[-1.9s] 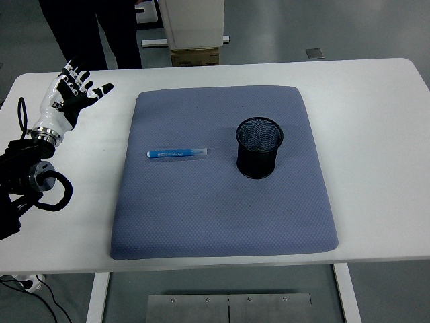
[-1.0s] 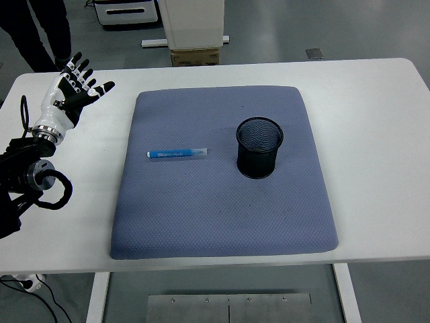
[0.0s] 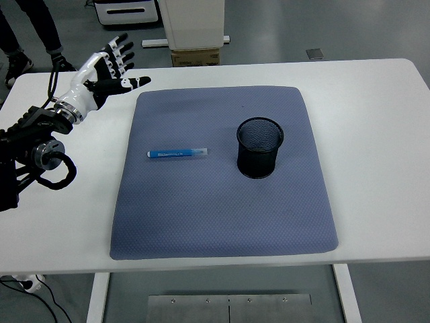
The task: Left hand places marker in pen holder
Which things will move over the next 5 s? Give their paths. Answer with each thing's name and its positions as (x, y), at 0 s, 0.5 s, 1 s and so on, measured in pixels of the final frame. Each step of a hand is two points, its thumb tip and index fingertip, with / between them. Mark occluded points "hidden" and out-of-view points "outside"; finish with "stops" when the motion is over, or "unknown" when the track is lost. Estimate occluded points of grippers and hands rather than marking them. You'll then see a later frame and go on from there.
white and black robot hand: (150, 79)/(127, 34) (199, 110)/(198, 52) (186, 162)/(207, 109) (168, 169)/(195, 123) (164, 176)/(196, 135) (174, 176)/(206, 138) (179, 177)/(209, 149) (181, 169)/(199, 157) (185, 169)/(198, 162) (184, 169)/(196, 165) (185, 163)/(197, 161)

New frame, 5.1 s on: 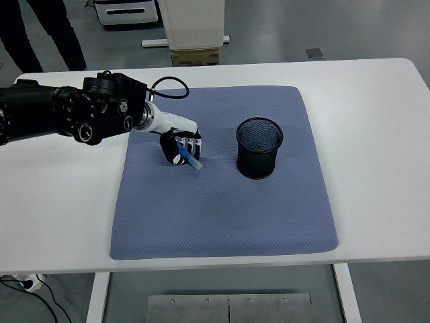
blue marker: (181, 149) (181, 141) (177, 143) (175, 165) (168, 185) (167, 189) stops
white and black robot hand: (185, 161)/(197, 160) (190, 152)/(199, 153) (191, 148)/(200, 150) (191, 157)/(205, 153) (189, 169)/(205, 162) (182, 183)/(199, 179) (177, 187)/(193, 185) (173, 194)/(189, 189) (170, 191)/(192, 181) (170, 201)/(199, 184) (175, 204)/(199, 192)

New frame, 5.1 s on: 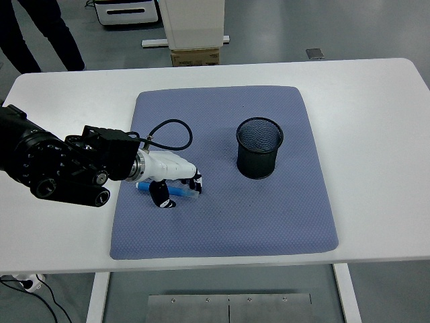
blue marker: (167, 190) (167, 190) (171, 185) (165, 176) (167, 176) (167, 179) (168, 180) (169, 170) (185, 145) (220, 119) (263, 115)
white and black robot hand: (175, 205)/(200, 193) (178, 199)/(191, 193) (177, 195)/(188, 192) (175, 184)/(181, 188) (176, 184)/(184, 186) (175, 188)/(186, 185) (174, 189)/(186, 187) (176, 178)/(187, 177) (194, 152)/(205, 149) (230, 123)/(241, 117) (273, 119)/(284, 110)

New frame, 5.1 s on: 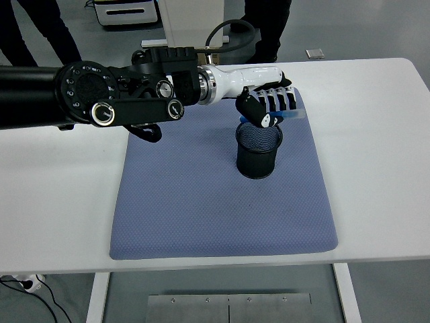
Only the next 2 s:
blue marker: (273, 116) (279, 119) (260, 147) stops
white and black robot hand: (283, 119)/(293, 110) (288, 118)/(297, 105) (292, 116)/(306, 54) (211, 64)/(192, 9) (151, 70)/(118, 34)

